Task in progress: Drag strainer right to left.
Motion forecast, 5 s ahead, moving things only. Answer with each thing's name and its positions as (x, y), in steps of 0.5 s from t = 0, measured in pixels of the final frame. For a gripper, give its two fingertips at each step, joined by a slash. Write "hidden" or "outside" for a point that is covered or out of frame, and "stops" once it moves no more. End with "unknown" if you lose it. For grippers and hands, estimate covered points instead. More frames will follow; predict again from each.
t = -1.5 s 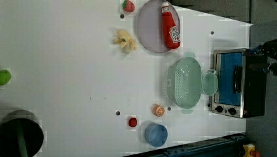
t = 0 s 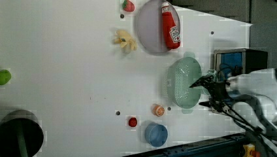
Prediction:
green oval strainer: (184, 83) (184, 83) (184, 83) (181, 82) (173, 79) (156, 85) (144, 84) (135, 81) (126, 78) (116, 82) (107, 85)
black robot gripper: (190, 87)/(199, 104) (180, 74)/(184, 91) (176, 71)/(176, 89) (173, 74)/(173, 92) (164, 72)/(165, 92) (146, 77)/(146, 99) (132, 75)/(132, 98) (121, 72)/(121, 95) (111, 69)/(110, 92) (99, 72)/(100, 96) (91, 75)/(92, 98)

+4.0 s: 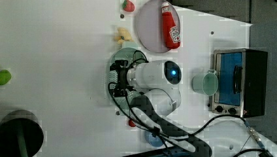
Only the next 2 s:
green oval strainer: (126, 78) (116, 82) (107, 85) stops
black robot gripper: (111, 69)/(110, 92) (99, 72)/(100, 96) (91, 75)/(92, 98) (115, 67)/(118, 88) (192, 46)/(199, 69)

